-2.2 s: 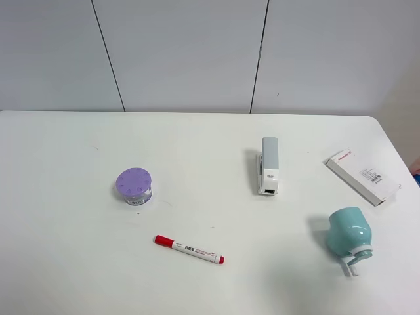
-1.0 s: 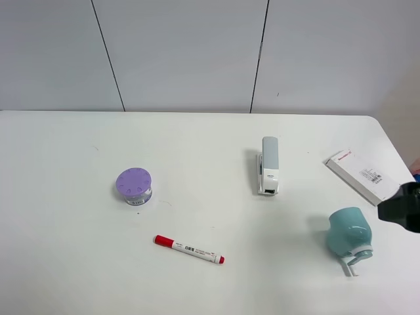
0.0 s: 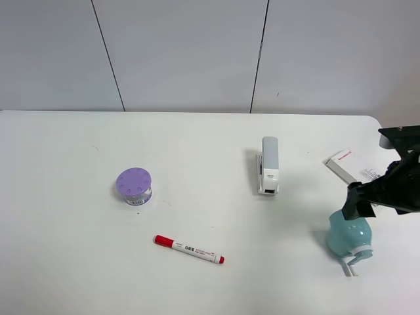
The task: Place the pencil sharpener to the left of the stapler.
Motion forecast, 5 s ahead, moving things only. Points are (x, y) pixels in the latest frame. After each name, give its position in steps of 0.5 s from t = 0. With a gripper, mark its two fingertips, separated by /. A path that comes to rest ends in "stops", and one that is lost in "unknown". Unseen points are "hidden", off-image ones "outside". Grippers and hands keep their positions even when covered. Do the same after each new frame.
black robot gripper: (347, 219)/(400, 213) (340, 228)/(391, 222) (330, 249)/(379, 241) (330, 244)/(379, 238) (329, 248)/(377, 242) (328, 243)/(374, 236) (329, 241)/(372, 235) (330, 240)/(369, 234) (331, 241)/(369, 235) (331, 239)/(370, 233) (329, 231)/(369, 225)

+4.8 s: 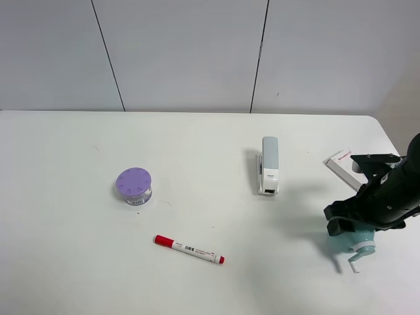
teal pencil sharpener: (351, 232) (345, 220) (312, 161) (256, 143) (241, 159) (241, 158) (239, 162) (237, 164) (234, 165) (232, 166) (230, 166)
black robot gripper: (331, 235)/(371, 229) (325, 223)/(365, 217) (293, 164)/(329, 157) (238, 147)/(271, 138) (226, 164)/(255, 154) (226, 164)/(256, 152) (224, 168)/(253, 157) (222, 170)/(251, 160) (220, 171)/(249, 161) (218, 172)/(247, 161) (216, 173)/(245, 162)

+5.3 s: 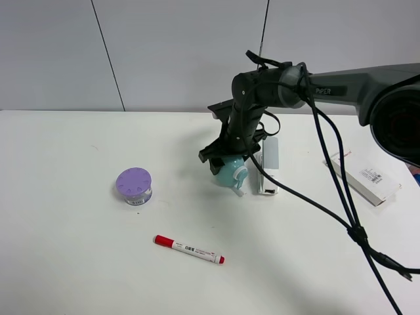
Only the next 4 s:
black robot gripper: (215, 174)/(243, 163) (210, 175)/(246, 162) (206, 170)/(246, 156) (200, 149)/(240, 135) (196, 138)/(237, 124) outside outside outside outside

